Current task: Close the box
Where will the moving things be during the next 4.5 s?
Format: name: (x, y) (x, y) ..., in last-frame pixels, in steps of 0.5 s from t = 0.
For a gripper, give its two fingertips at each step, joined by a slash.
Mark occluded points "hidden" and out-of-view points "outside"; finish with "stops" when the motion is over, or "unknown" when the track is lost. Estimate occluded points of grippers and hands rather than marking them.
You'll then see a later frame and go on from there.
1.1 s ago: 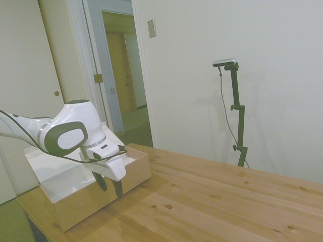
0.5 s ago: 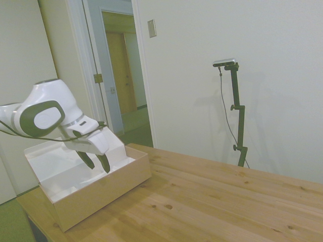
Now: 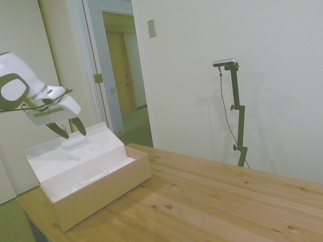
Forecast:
cardboard box with hinged lid: (87, 175) (87, 175) (87, 175) (87, 175) (87, 175) (87, 175) (87, 175) (89, 175) (93, 181) (94, 185)
gripper: (84, 133)/(68, 136) (76, 120)/(60, 127) (70, 120)/(55, 130) (65, 129)/(52, 140) (54, 127)/(41, 139) (59, 133)/(46, 144) (73, 129)/(62, 141) (83, 117)/(72, 130) (120, 139)/(105, 150) (134, 170)/(116, 172)

